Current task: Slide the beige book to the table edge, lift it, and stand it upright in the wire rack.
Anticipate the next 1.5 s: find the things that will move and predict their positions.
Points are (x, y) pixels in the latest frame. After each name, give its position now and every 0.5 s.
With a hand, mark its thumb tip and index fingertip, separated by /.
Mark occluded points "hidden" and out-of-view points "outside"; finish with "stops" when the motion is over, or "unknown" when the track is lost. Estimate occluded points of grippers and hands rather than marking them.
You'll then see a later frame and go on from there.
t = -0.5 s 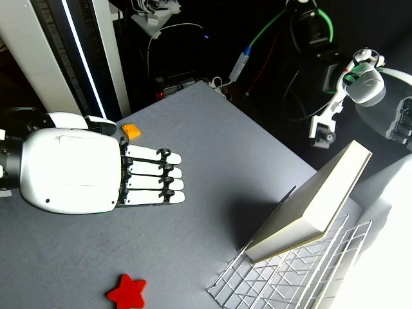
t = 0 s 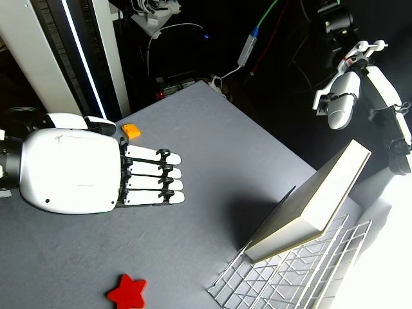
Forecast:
left robot hand: (115, 127)/(180, 159) (115, 129)/(159, 165) (119, 142)/(131, 164) (118, 143)/(131, 164)
right robot hand: (337, 126)/(399, 171) (300, 127)/(336, 145) (254, 121)/(265, 131) (239, 108)/(250, 118)

